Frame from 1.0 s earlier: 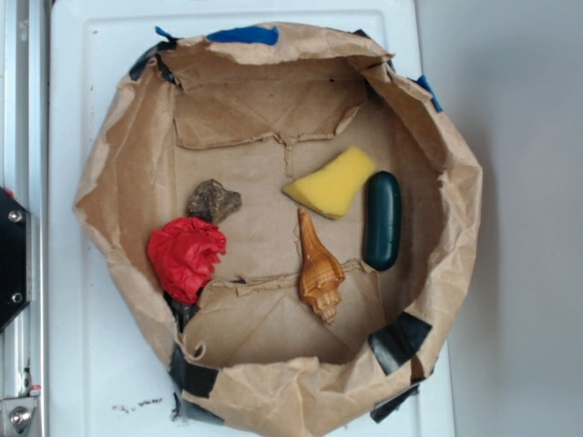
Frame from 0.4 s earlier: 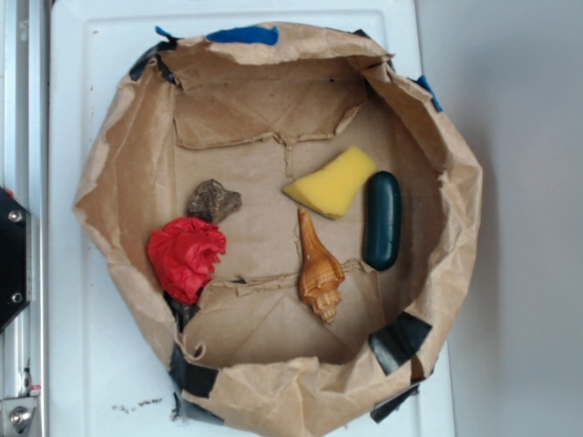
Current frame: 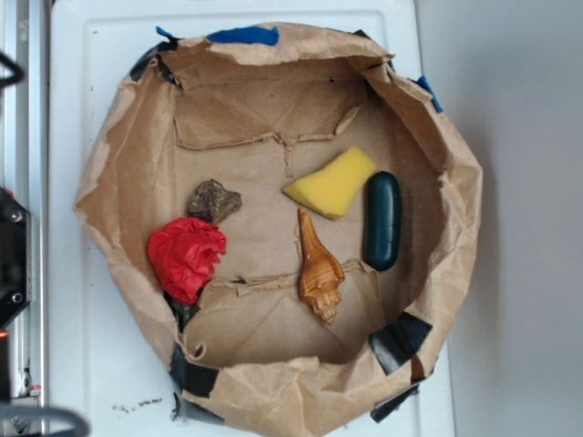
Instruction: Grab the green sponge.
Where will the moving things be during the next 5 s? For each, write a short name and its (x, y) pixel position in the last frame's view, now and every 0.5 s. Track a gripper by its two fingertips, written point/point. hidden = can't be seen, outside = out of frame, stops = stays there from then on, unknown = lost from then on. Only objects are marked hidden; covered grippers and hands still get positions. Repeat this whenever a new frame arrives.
robot's right gripper: outside (11, 219)/(11, 368) (158, 242)/(167, 387) (271, 214)/(284, 333) (272, 213)/(285, 332) (264, 176)/(271, 272) (304, 176)/(311, 266) (322, 193)/(335, 282) (331, 209)/(361, 294) (344, 192)/(374, 273) (348, 181)/(378, 259)

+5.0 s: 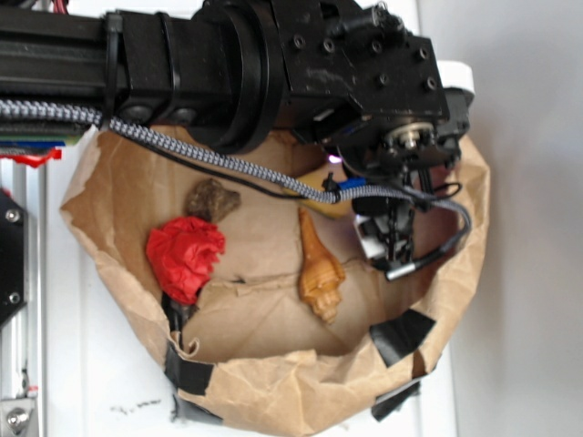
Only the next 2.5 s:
yellow sponge with green backing: (332, 183) (332, 183) (334, 187) (337, 191) (318, 186) (299, 180)
robot's right gripper: (348, 181)/(378, 259) (336, 171)/(364, 248) (324, 178)/(354, 251) (326, 198)/(350, 254) (324, 203)/(340, 244) (281, 211)/(289, 259)

